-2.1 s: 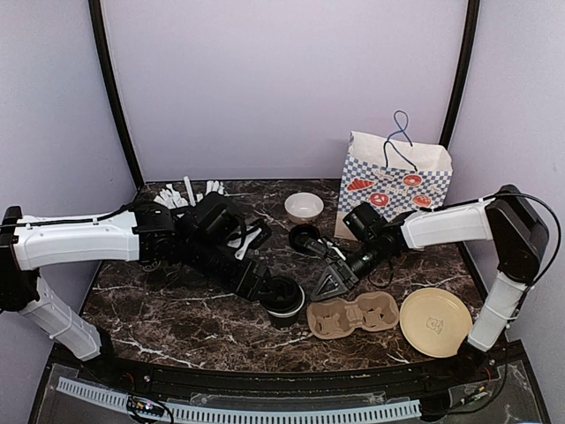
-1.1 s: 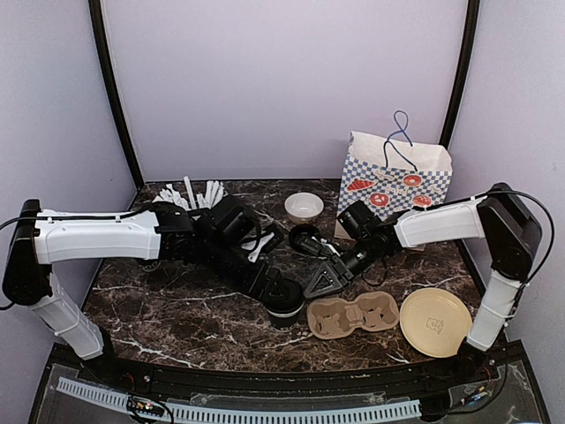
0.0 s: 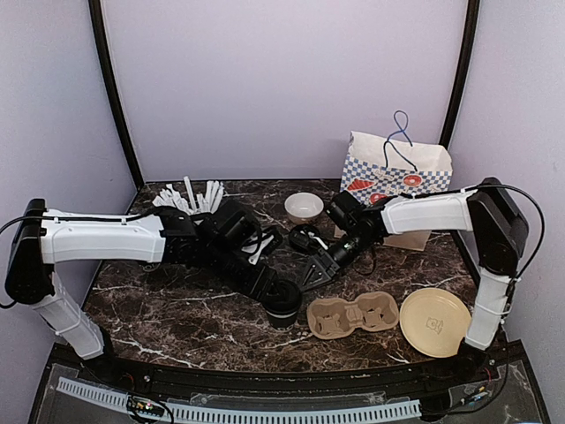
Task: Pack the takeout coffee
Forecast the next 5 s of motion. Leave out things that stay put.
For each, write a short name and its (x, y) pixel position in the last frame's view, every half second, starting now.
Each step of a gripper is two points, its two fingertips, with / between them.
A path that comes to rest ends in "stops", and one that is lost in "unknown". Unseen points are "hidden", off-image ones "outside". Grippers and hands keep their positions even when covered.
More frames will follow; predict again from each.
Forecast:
black paper cup: (282, 306) (279, 306) (278, 305) (276, 303) (274, 300) (271, 298) (269, 296) (266, 296) (263, 293) (261, 291) (260, 290)
black cup lid: (282, 294) (278, 294) (277, 293) (275, 291) (273, 288) (270, 285) (267, 284) (265, 283) (262, 281) (261, 279) (259, 277)
robot's left gripper: (264, 292)/(281, 298) (256, 275)/(278, 283) (250, 274)/(273, 282) (253, 283)/(274, 293) (248, 281)/(268, 289) (246, 262)/(265, 266) (253, 270)/(267, 272) (253, 275)/(263, 276) (245, 276)/(254, 276) (235, 274)/(252, 275) (244, 252)/(262, 255)
robot's right gripper: (299, 290)/(301, 290) (294, 282)/(298, 281) (306, 296)/(312, 288) (291, 295)/(296, 290) (293, 276)/(300, 273) (290, 298)/(297, 291) (282, 297)/(289, 294) (280, 294)/(288, 295) (280, 290)/(289, 290) (279, 276)/(287, 273) (276, 293)/(286, 287)

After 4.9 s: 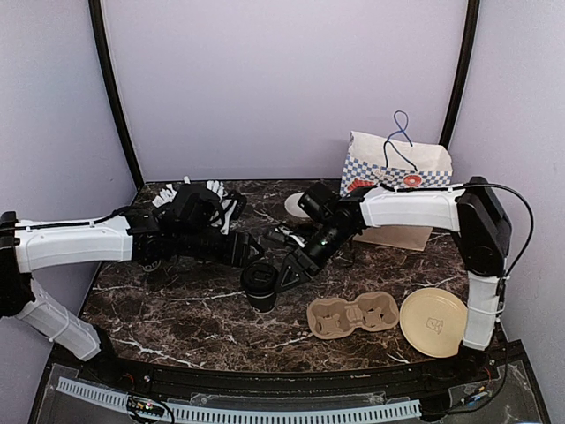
black paper cup: (260, 290) (259, 289) (258, 289) (258, 289) (256, 285) (257, 284) (257, 284) (257, 284) (243, 284) (217, 284) (162, 286)
black cup lid: (260, 277) (257, 276) (256, 276) (255, 276) (255, 271) (256, 271) (256, 271) (256, 271) (241, 272) (212, 273) (156, 275)
robot's left gripper: (244, 250)/(262, 253) (246, 266)/(257, 267) (244, 267)/(253, 268) (244, 267)/(252, 267) (239, 265)/(255, 266) (240, 233)/(267, 250) (250, 254)/(270, 281) (253, 261)/(268, 282) (248, 262)/(264, 284) (197, 263)/(220, 279) (135, 268)/(164, 269)
robot's right gripper: (277, 290)/(286, 285) (268, 297)/(280, 293) (267, 292)/(280, 294) (268, 295)/(280, 296) (270, 286)/(282, 284) (293, 258)/(302, 244) (316, 253)/(322, 234) (316, 254)/(321, 235) (316, 255)/(321, 236) stops

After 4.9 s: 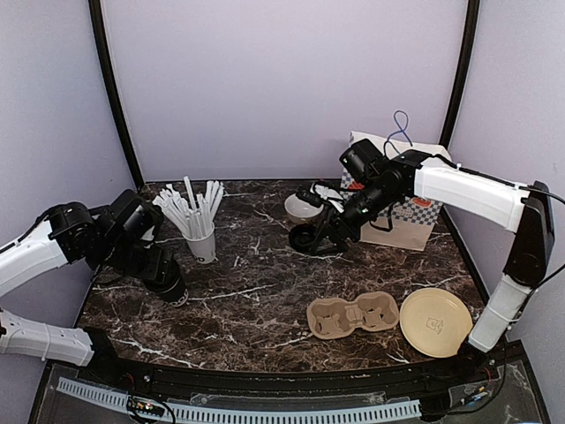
black paper cup: (168, 284) (145, 292) stops
black cup lid: (162, 273) (141, 282) stops
black paper cup with white rim: hidden (141, 246) (141, 246) (141, 246) (141, 246) (141, 246) (140, 245) (134, 243) (128, 241) stops
stack of black paper cups: hidden (143, 250) (143, 250) (143, 250) (143, 250) (143, 250) (142, 250) (136, 247) (130, 245) stops
robot's left gripper: (147, 267)/(174, 271) (124, 280)/(156, 278) (122, 236)/(158, 233) (133, 224)/(152, 226) (141, 227)/(153, 228) (147, 235)/(152, 235) (146, 229)/(147, 229) (138, 227)/(139, 227) (142, 228)/(143, 228) (132, 224)/(133, 224) (135, 228)/(136, 228)

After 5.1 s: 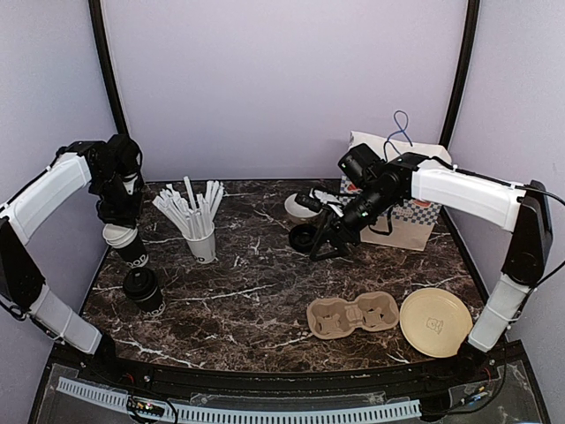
black paper cup with white rim: (125, 242) (148, 223) (187, 230) (201, 232) (209, 230) (212, 225) (200, 240) (225, 272) (250, 296) stops
stack of black paper cups: (128, 246) (152, 226) (193, 233) (206, 236) (214, 233) (237, 226) (279, 234) (308, 214) (317, 191) (318, 190) (309, 199)
robot's left gripper: (134, 226)/(135, 226) (147, 204)/(148, 204) (178, 209)/(179, 209) (196, 211)/(197, 211) (196, 209)/(196, 208) (202, 193)/(203, 193) (175, 186)/(176, 186) (238, 268)/(239, 269) (260, 298)/(261, 299) (257, 294)/(266, 311) (240, 176)/(262, 202)
robot's right gripper: (312, 259)/(315, 243) (299, 247)/(299, 222) (238, 252)/(240, 217) (220, 264)/(225, 233) (223, 269)/(226, 246) (247, 256)/(246, 232) (293, 294)/(290, 277) (320, 232)/(319, 219) (327, 216)/(325, 206) (327, 217)/(324, 206) (320, 228)/(317, 217)

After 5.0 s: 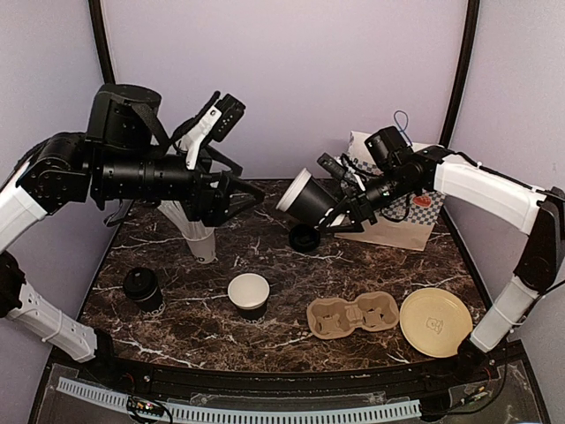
stack of black paper cups: (308, 200) (307, 206) (306, 209) (241, 178) (116, 147) (123, 221) (132, 234) stops
robot's left gripper: (240, 171)/(263, 196) (277, 183)/(294, 198) (294, 202)/(295, 203) (248, 145)/(249, 145) (113, 140)/(114, 140) (129, 207)/(130, 207) (139, 222)/(140, 222) (135, 223)/(148, 223) (116, 169)/(137, 167) (123, 171)/(149, 171) (131, 170)/(152, 169)
robot's right gripper: (320, 230)/(316, 218) (319, 237)/(313, 223) (321, 238)/(313, 224) (326, 248)/(314, 228) (325, 253)/(315, 235) (325, 258)/(317, 240) (323, 257)/(317, 239) (316, 251)/(320, 234) (307, 242)/(313, 228) (301, 252)/(306, 239) (302, 250)/(305, 243)

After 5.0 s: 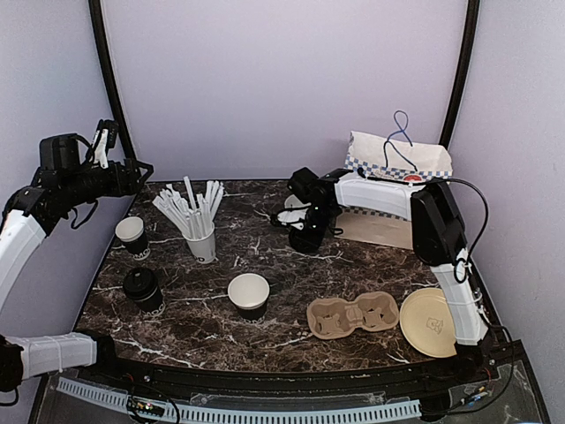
black cup lid: (305, 237) (306, 232) (295, 208) (281, 180) (280, 172) (281, 168) (282, 168) (273, 191) (254, 236) (243, 269) (247, 279)
robot's left gripper: (131, 170)/(152, 169) (134, 172)/(153, 172) (158, 171)/(176, 177) (203, 162)/(220, 194) (259, 169)/(283, 213) (262, 160)/(294, 197) (264, 157)/(292, 187) (264, 159)/(290, 187) (240, 207)/(259, 232) (230, 255)/(248, 278) (238, 266)/(255, 289)
robot's right gripper: (302, 250)/(305, 243) (304, 250)/(305, 246) (291, 223)/(292, 221) (287, 176)/(285, 175) (292, 175)/(289, 175) (294, 169)/(291, 169) (293, 169)/(290, 169) (304, 169)/(293, 169) (317, 212)/(322, 203) (301, 241)/(307, 232) (297, 247)/(303, 240)

